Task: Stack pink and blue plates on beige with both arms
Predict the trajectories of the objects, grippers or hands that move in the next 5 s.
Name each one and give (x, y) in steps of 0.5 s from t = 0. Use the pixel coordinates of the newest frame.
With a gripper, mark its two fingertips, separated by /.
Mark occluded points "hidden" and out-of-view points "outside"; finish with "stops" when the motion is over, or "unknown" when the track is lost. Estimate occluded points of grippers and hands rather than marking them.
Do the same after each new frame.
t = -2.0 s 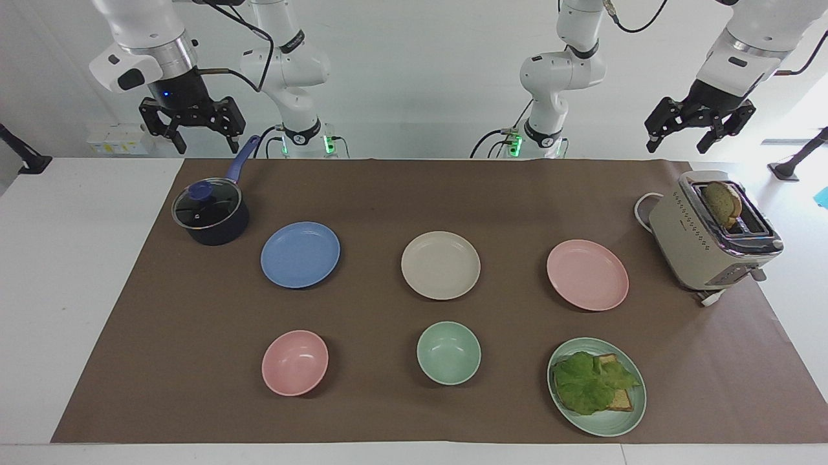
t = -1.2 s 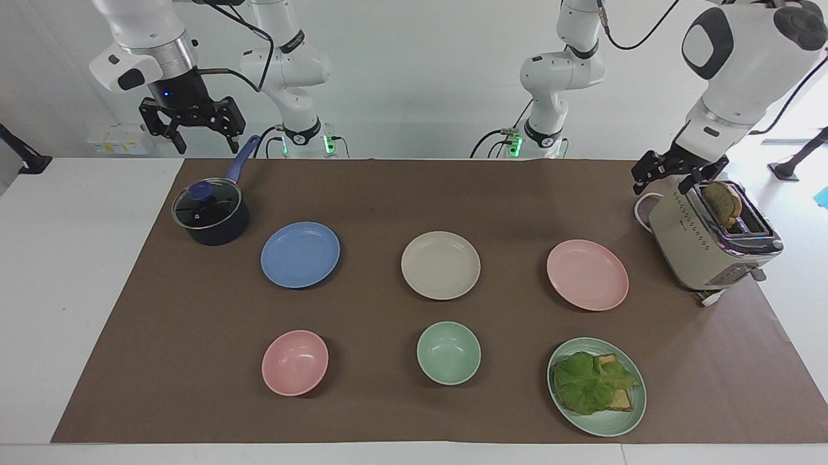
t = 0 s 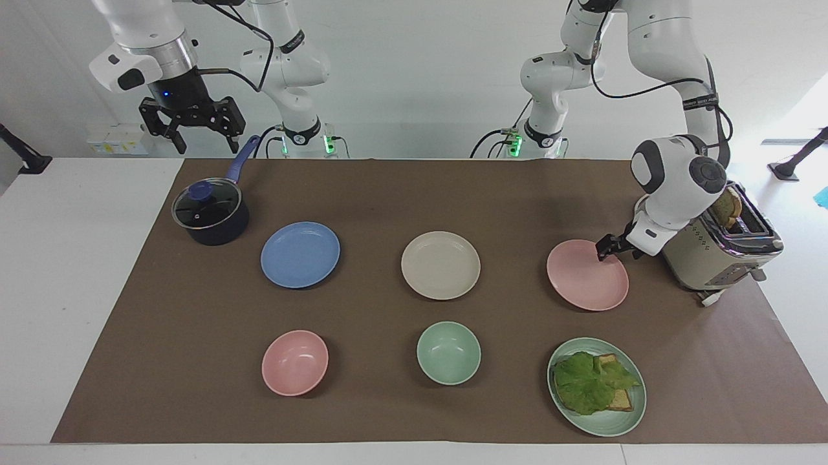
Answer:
pink plate: (587, 275) (587, 275) (581, 264) (569, 257) (529, 252) (471, 254) (442, 261) stops
robot's left gripper: (602, 259)/(635, 257) (601, 259)/(630, 254) (611, 259)/(615, 258) (611, 243)/(613, 243) (559, 239)/(560, 239) (497, 239)/(498, 239) (475, 247)/(477, 247) (477, 250)/(479, 249) (470, 251)/(488, 247) (531, 243)/(563, 234) (622, 201)/(663, 197)
robot's right gripper: (185, 150)/(233, 149) (185, 150)/(233, 149) (185, 150)/(233, 149) (185, 150)/(233, 149) (185, 150)/(233, 149) (184, 150)/(233, 149) (179, 153)/(228, 154) (184, 157)/(232, 157) (189, 161)/(236, 161) (201, 177)/(245, 175) (213, 199)/(255, 198)

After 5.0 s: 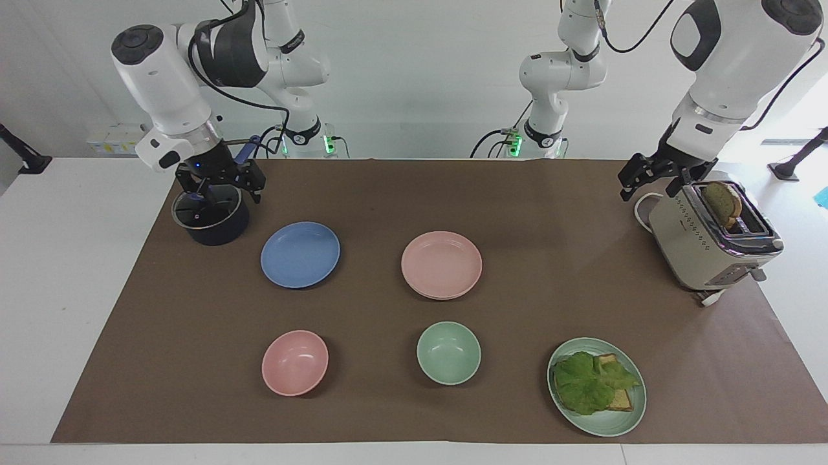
blue plate: (300, 254) (300, 254) (300, 254) (300, 254) (300, 254) (301, 252) (298, 241) (306, 230) (352, 226) (411, 224) (441, 238)
robot's left gripper: (625, 199)/(667, 195) (639, 168)/(684, 166) stops
robot's right gripper: (214, 202)/(256, 200) (229, 218)/(268, 216) (237, 236)/(274, 231) (241, 256)/(276, 249) (252, 258)/(272, 254) (263, 257)/(265, 257) (255, 246)/(257, 246) (258, 228)/(259, 228) (308, 223)/(309, 223) (370, 221)/(372, 221) (403, 237)/(404, 237)

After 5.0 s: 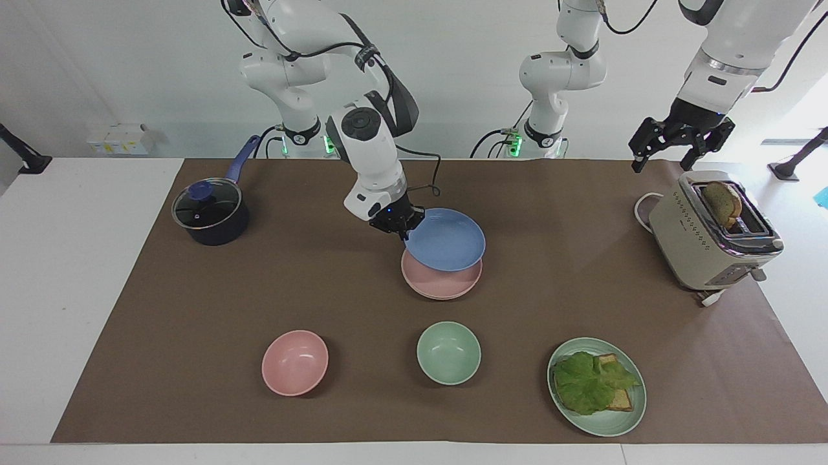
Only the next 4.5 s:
blue plate: (444, 239) (445, 251) stops
robot's right gripper: (403, 238)/(405, 238) (407, 251)/(408, 251) (386, 257)/(411, 254) (320, 246)/(359, 247) (301, 214)/(343, 217) (257, 177)/(302, 185) (183, 161)/(227, 172) (181, 161)/(228, 165) (199, 159)/(244, 161) (189, 147)/(236, 150)

